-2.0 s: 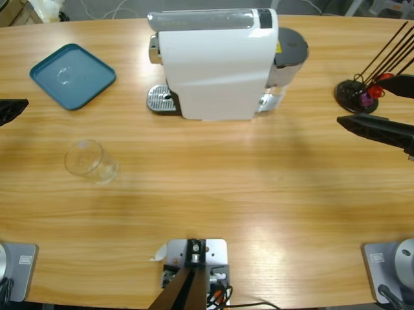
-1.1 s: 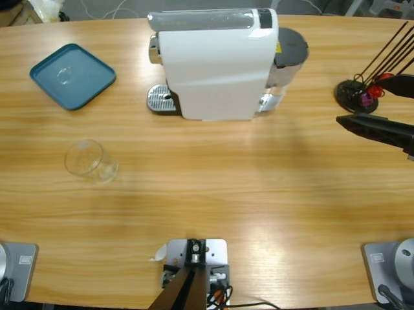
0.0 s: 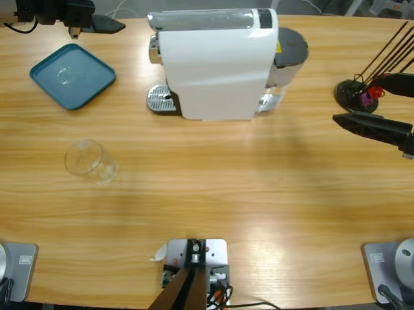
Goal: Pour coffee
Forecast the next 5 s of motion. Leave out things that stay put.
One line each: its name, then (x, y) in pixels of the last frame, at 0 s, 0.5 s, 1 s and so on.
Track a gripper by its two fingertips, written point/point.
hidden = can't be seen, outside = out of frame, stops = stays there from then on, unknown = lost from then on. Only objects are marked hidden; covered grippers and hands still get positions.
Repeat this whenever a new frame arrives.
silver coffee machine lid: (201, 20) (201, 20) (201, 20) (201, 20) (205, 19) (226, 13) (246, 8) stops
robot's left gripper: (113, 15)/outside (130, 22)/(139, 2) (136, 13)/(138, 7) (141, 15)/(141, 15) (144, 11)/(144, 11) (145, 2)/(145, 2) outside (94, 33)/(125, 75) (62, 76)/(86, 125) (56, 72)/(80, 121) (55, 71)/(79, 120)
robot's right gripper: (356, 116)/(390, 84) (356, 116)/(390, 84) (356, 116)/(389, 84) (356, 116)/(389, 84) (356, 116)/(389, 84) (356, 116)/(389, 84) (355, 117)/(388, 84) outside (390, 88)/outside (382, 89)/(411, 92) (379, 91)/(399, 93)

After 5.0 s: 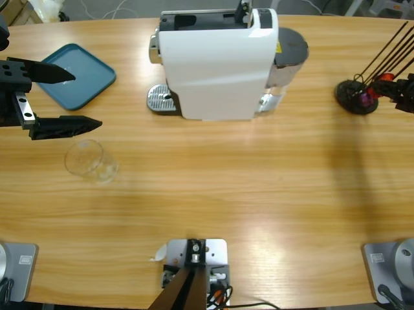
red coffee capsule: (385, 81) (385, 81) (385, 81) (386, 81) (389, 78) (399, 65) hidden hidden hidden (173, 5) (176, 9)
robot's left gripper: (55, 71)/(79, 120) (56, 74)/(80, 122) (56, 75)/(80, 124) (57, 81)/(80, 129) (58, 86)/(81, 133) (58, 87)/(81, 134) (59, 87)/(82, 135) (44, 86)/(67, 137) (20, 83)/(44, 135) (17, 85)/(42, 135) (18, 88)/(43, 137)
robot's right gripper: (379, 91)/(399, 93) (382, 88)/(398, 90) (386, 88)/(392, 89) (389, 88)/(389, 88) (398, 83)/(398, 83) (411, 65)/(411, 65) outside (394, 14)/(394, 14) outside outside outside

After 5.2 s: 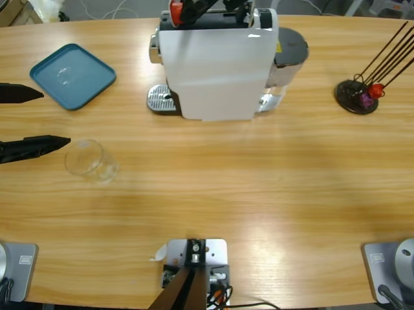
silver coffee machine lid: (246, 8) (246, 8) (246, 8) (246, 8) (245, 8) (241, 8) (224, 10) (205, 15) (203, 17) (201, 20) (201, 20)
robot's left gripper: (19, 91)/(43, 140) (20, 96)/(44, 144) (20, 96)/(45, 144) (13, 93)/(38, 142) (12, 93)/(37, 141) (15, 99)/(39, 147) (16, 101)/(40, 149) (16, 101)/(40, 149) (14, 100)/(39, 147) outside/(27, 147) (36, 140)/(70, 167)
robot's right gripper: (196, 6)/(196, 6) (189, 33)/outside outside outside outside outside outside (175, 9)/(175, 9) (149, 20)/(193, 34) outside (234, 89)/(273, 59)

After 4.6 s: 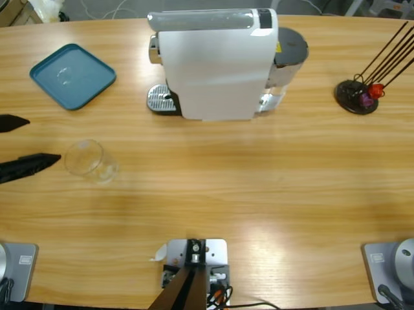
clear glass cup: (91, 161) (91, 161) (91, 162) (90, 165) (98, 132) (113, 93) (134, 84) (151, 81) stops
robot's left gripper: (4, 120)/(34, 159) (43, 143)/(78, 168) (69, 153)/(94, 171) (76, 167)/(83, 172) (71, 137)/(71, 137) (101, 87)/(101, 87) (125, 79)/(125, 79) (145, 75)/(145, 75) (147, 71)/(147, 71) (149, 70)/(149, 70) (150, 73)/(151, 74)
robot's right gripper: outside (236, 92)/(274, 62) (239, 104)/(276, 74) (240, 111)/(276, 83) (239, 106)/(276, 79) (241, 107)/(278, 80) (253, 105)/(289, 82) stops

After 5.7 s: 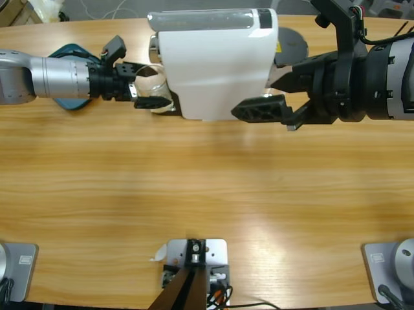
robot's left gripper: (149, 72)/(161, 102) (143, 68)/(156, 97) (144, 55)/(158, 84) (135, 51)/(150, 81) (67, 53)/(87, 80) (20, 108)/(38, 142) (20, 115)/(48, 147) (26, 103)/(56, 134) (28, 100)/(58, 131) stops
robot's right gripper: (252, 106)/(288, 83) (252, 106)/(288, 83) (252, 106)/(288, 83) (252, 106)/(288, 83) (296, 27)/(297, 27) outside outside outside (274, 5)/(274, 5) (260, 4)/(288, 5) outside

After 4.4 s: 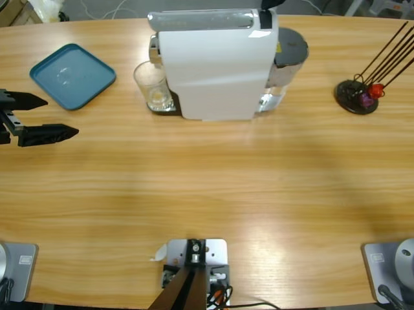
robot's left gripper: (28, 100)/(58, 131) (28, 100)/(58, 131) (29, 100)/(58, 131) (30, 98)/(59, 129) (36, 101)/(64, 134) (39, 103)/(65, 137) (39, 107)/(65, 142) (37, 95)/(64, 130) (44, 84)/(69, 119) stops
robot's right gripper: (274, 6)/(275, 6) outside outside outside (358, 128)/(380, 99) (354, 145)/(371, 102) (350, 144)/(368, 102) (348, 146)/(366, 104) (344, 147)/(362, 106) (342, 140)/(361, 100) (342, 140)/(361, 100)

